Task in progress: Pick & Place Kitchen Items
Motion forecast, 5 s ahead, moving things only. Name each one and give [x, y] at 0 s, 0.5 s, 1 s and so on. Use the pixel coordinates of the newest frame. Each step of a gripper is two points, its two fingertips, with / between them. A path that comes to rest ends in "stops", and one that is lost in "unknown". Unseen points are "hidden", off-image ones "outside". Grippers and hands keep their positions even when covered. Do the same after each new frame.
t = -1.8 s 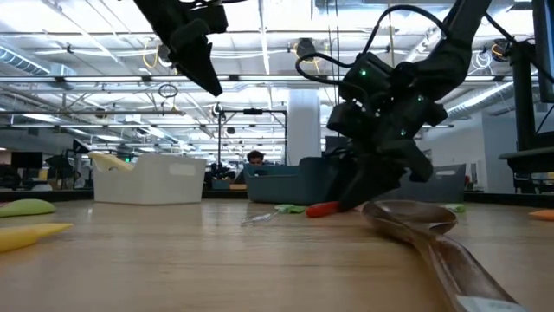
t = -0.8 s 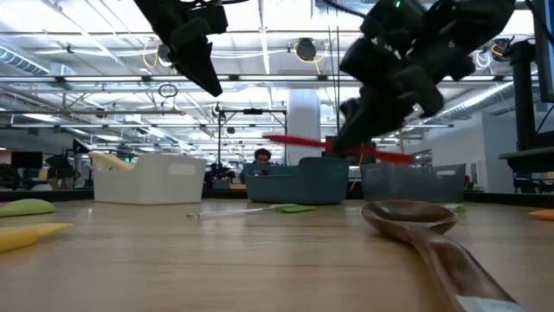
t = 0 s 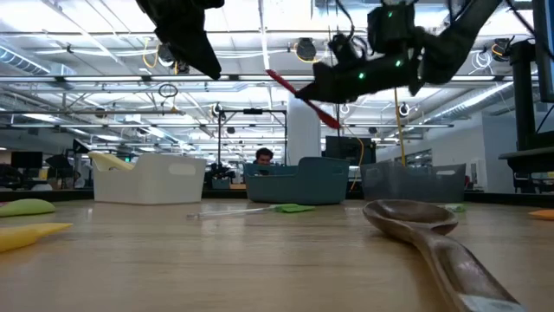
red plastic spoon: [304, 100] [312, 153] [309, 172] [308, 178] stops
light green plastic spoon: [19, 208] [19, 208] [19, 208] [19, 208] [19, 208] [19, 208] [19, 208] [19, 208] [19, 208] [44, 199] [118, 168]
teal plastic bin: [296, 183] [298, 183] [308, 183] stops
robot's left gripper: [219, 78]/[219, 72] [218, 75]/[218, 69] [219, 75]/[218, 70] [218, 75]/[218, 70] [214, 78]/[217, 70] [143, 108]/[155, 98] [15, 162]/[39, 158] outside outside outside [137, 163]/[139, 162]
robot's right gripper: [299, 100]/[300, 100] [305, 154]/[307, 154] [308, 176]/[311, 176] [301, 162]/[307, 162] [308, 112]/[312, 116] [324, 91]/[323, 97] [324, 89]/[323, 94] [324, 89]/[323, 94] [324, 89]/[323, 94] [323, 87]/[322, 92] [320, 81]/[319, 87]

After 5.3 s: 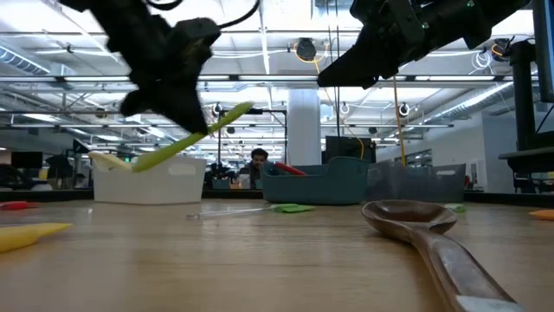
light green plastic spoon: [193, 138] [241, 104] [280, 95] [300, 138] [301, 170] [294, 174] stops
robot's left gripper: [207, 133]/[208, 131] [267, 86]/[267, 86] [274, 103]/[274, 104] [294, 141]/[294, 142] [291, 168]/[289, 172] [298, 147]/[295, 157] [282, 92]/[285, 96] [272, 81]/[275, 79] [272, 81]/[275, 79] [276, 76]/[280, 74] [282, 70]/[286, 67]
robot's right gripper: [320, 82]/[319, 87] [320, 82]/[320, 88] [320, 81]/[320, 88] [320, 81]/[320, 88] [328, 98]/[328, 104] [332, 106]/[332, 112] [355, 43]/[352, 54] [382, 10]/[380, 24] outside outside outside

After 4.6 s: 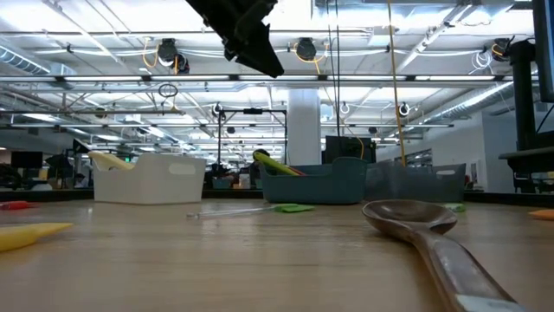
thin light wooden spoon: hidden hidden hidden [502, 172] [469, 169] [385, 131] [341, 103] [357, 127] [409, 192] [419, 205] [417, 196]
orange plastic utensil: [544, 215] [547, 215] [541, 216] [532, 216] stops
robot's left gripper: [277, 75]/[281, 73] [282, 70]/[287, 67] [281, 70]/[286, 68] [281, 70]/[286, 67] [292, 100]/[298, 92] [318, 140]/[325, 129] [345, 112]/[353, 104] [339, 113]/[347, 108] [336, 141]/[341, 137] stops
robot's right gripper: outside outside outside outside [458, 172]/[459, 172] [361, 126]/[361, 127] [319, 88]/[320, 88] [322, 102]/[322, 102] [332, 132]/[332, 133] [394, 207]/[397, 206] [405, 218]/[406, 218]

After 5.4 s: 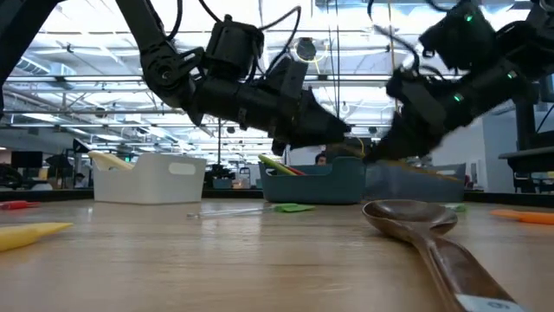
light green plastic spoon: [293, 174] [294, 175] [294, 175] [294, 175] [294, 175] [294, 175] [294, 175] [294, 175] [295, 176] [304, 176] [309, 176]
thin light wooden spoon: [391, 162] [370, 56] [358, 27] [345, 21] [337, 28] [325, 35] [305, 51] [296, 110] [299, 149] [311, 158] [317, 166]
teal plastic bin: [313, 183] [313, 183] [313, 183] [313, 183] [313, 183] [313, 183] [313, 183] [313, 183] [312, 183] [319, 183] [324, 183]
robot's left gripper: [344, 136]/[349, 127] [350, 43]/[353, 32] [348, 37]/[351, 25] [346, 41]/[350, 28] [347, 41]/[348, 39] [344, 69]/[344, 69] [286, 89]/[286, 89] [270, 130]/[270, 130] [277, 155]/[276, 156] [287, 147]/[286, 149] [297, 150]/[296, 153]
robot's right gripper: [361, 162]/[361, 163] [351, 50]/[351, 52] [341, 8]/[340, 10] [312, 2]/[311, 4] [312, 0]/[312, 4] [345, 17]/[343, 24] [381, 52]/[378, 61] [379, 67]/[376, 75] stops

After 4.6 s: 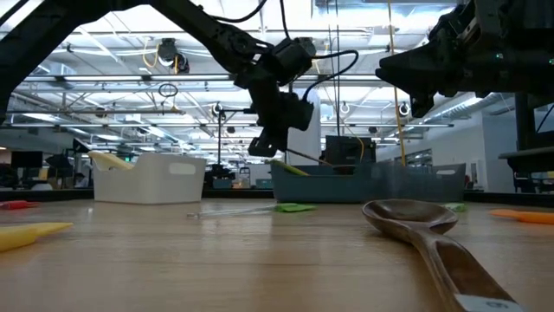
thin light wooden spoon: [314, 159] [318, 167] [318, 169] [316, 168] [311, 173] hidden hidden hidden hidden hidden hidden
dark wooden spoon with label: [437, 249] [437, 249] [437, 249] [437, 249] [437, 249] [437, 249] [437, 249] [437, 249] [429, 248] [409, 246] [386, 214]
robot's left gripper: [286, 146]/[285, 149] [299, 150]/[298, 153] [288, 157]/[287, 160] [293, 147]/[292, 150] [287, 156]/[286, 159] [277, 144]/[276, 155] [262, 94]/[266, 94] [234, 44]/[236, 41] [218, 43]/[221, 40] [215, 31]/[217, 27] [216, 31]/[218, 28]
robot's right gripper: [379, 69]/[376, 77] [379, 70]/[376, 78] [379, 70]/[376, 78] [379, 75]/[376, 82] [379, 71]/[376, 78] [379, 72]/[376, 79] [385, 47]/[379, 56] [355, 50]/[337, 65] [420, 144]/[366, 157] [444, 285]/[374, 267] [361, 270]/[352, 267]

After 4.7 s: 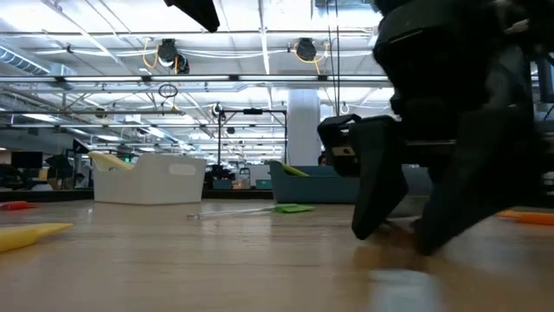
dark wooden spoon with label: [401, 245] [375, 193] [350, 140] [336, 110] [339, 113] [331, 109] [327, 107] [325, 109] [317, 125] [311, 142] [311, 155]
robot's left gripper: [216, 31]/[217, 27] [217, 31]/[219, 29] [219, 39]/[221, 38] [236, 25]/[238, 22] [269, 66]/[272, 63] [296, 92]/[298, 92] [297, 107]/[301, 110] [299, 109]/[299, 110] [293, 121]/[294, 122] [282, 123]/[282, 124] [278, 115]/[279, 116]
robot's right gripper: [397, 283]/[354, 266] [345, 259]/[338, 257] [336, 154]/[332, 153] [346, 114]/[345, 113] [341, 120]/[340, 119] [332, 114]/[332, 114] [330, 112]/[329, 112] [329, 112]/[329, 112] [342, 140]/[339, 137] [343, 145]/[341, 143] [356, 139]/[353, 142]

